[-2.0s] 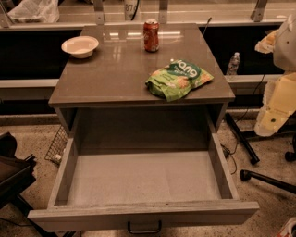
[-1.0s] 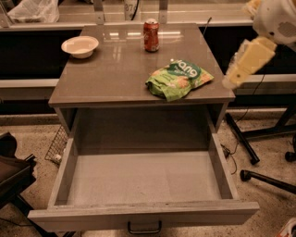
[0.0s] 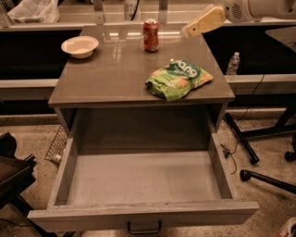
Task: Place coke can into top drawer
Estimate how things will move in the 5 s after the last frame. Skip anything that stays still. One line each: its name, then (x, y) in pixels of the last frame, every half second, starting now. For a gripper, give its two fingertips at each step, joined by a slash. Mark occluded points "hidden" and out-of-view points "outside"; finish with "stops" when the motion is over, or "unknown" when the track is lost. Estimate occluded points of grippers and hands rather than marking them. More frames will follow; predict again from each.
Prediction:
red coke can: (151, 35) (151, 35) (151, 35) (151, 35) (151, 35) (151, 35) (151, 35) (151, 34) (150, 30) (152, 23) (159, 14)
robot gripper with yellow fingers: (184, 32)/(216, 0) (181, 33)/(213, 0) (160, 35)/(194, 6) (142, 37)/(177, 13) (140, 38)/(172, 20) (138, 36)/(166, 23) (138, 31)/(157, 25) (140, 30)/(156, 25) (139, 26)/(156, 21) (141, 19)/(157, 14) (147, 10)/(164, 5)

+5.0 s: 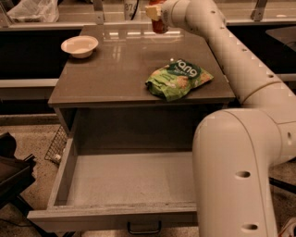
red coke can: (159, 14) (170, 13) (184, 16) (194, 41) (203, 66) (217, 88) (205, 93) (176, 109) (148, 125) (140, 130) (117, 144)
robot gripper with yellow fingers: (147, 10)/(164, 5) (156, 9)/(175, 3) (169, 12)/(189, 5) (180, 37)/(199, 29) (188, 62)/(211, 53) (202, 84)/(223, 73) (191, 90)/(210, 79) (163, 108)/(179, 95) (135, 126)/(147, 110) (128, 131)/(139, 115) (105, 146)/(117, 129)

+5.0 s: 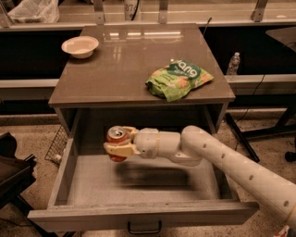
red coke can: (117, 144) (106, 147) (100, 149) (99, 153) (100, 159) (100, 164) (100, 164) (99, 162) (97, 161) stops
robot gripper with yellow fingers: (105, 146)/(117, 129) (94, 150)/(105, 132) (88, 153)/(99, 134) (86, 158)/(96, 135) (86, 166)/(94, 134) (86, 172)/(93, 133) (86, 172)/(93, 133) (89, 164)/(95, 135) (88, 171)/(96, 128) (90, 172)/(99, 125) (93, 173)/(103, 121)

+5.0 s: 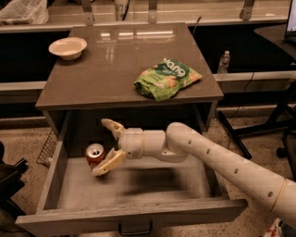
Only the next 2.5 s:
robot gripper with yellow fingers: (93, 173)/(103, 121) (109, 170)/(121, 119) (124, 169)/(142, 118) (134, 145)/(166, 104) (147, 119)/(190, 87) (156, 101)/(207, 76)

